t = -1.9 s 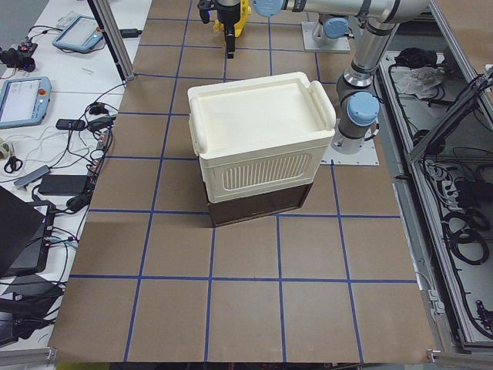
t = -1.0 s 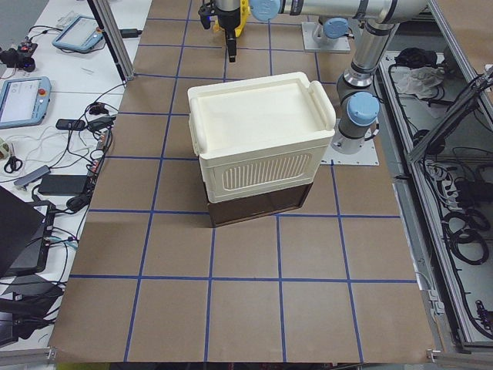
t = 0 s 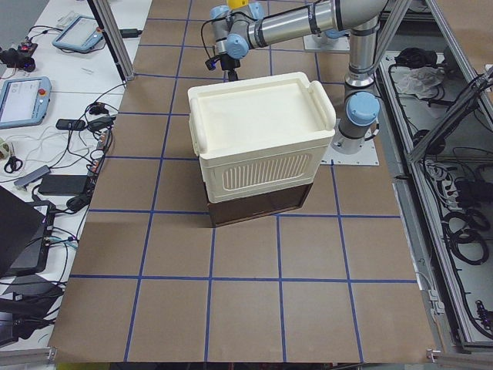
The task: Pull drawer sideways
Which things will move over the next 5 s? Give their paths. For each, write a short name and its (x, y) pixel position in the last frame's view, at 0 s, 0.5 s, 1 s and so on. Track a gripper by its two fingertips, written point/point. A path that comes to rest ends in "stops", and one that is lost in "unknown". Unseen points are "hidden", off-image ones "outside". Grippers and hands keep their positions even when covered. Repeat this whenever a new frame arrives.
black two-finger gripper: (235, 96)/(235, 92) (235, 110)/(235, 106) (235, 122)/(235, 118) (234, 128)/(234, 124) (234, 129)/(234, 126) (234, 129)/(234, 126) (234, 129)/(234, 125) (236, 127)/(236, 123) stops

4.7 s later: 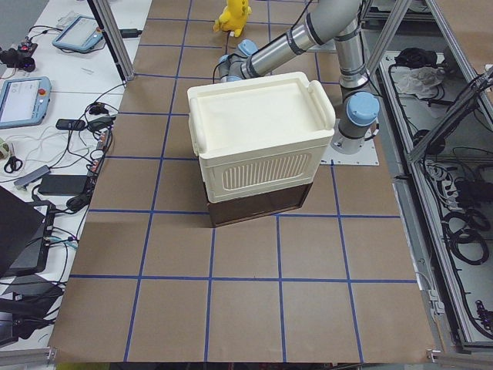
black two-finger gripper: (235, 126)/(235, 123) (236, 124)/(236, 120) (236, 121)/(236, 117) (236, 119)/(236, 115) stops

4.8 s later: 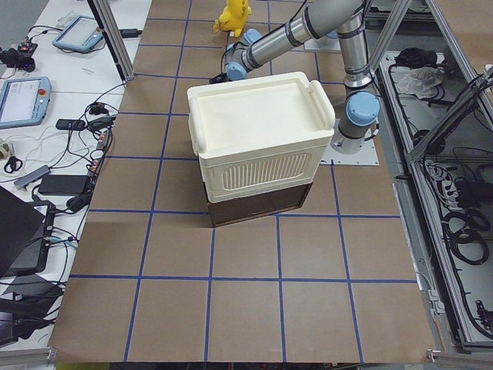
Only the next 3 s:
black two-finger gripper: (235, 116)/(235, 113) (235, 114)/(235, 110) (235, 111)/(235, 107) (234, 97)/(234, 93) (233, 83)/(233, 79) (234, 70)/(234, 66) (236, 58)/(236, 54)

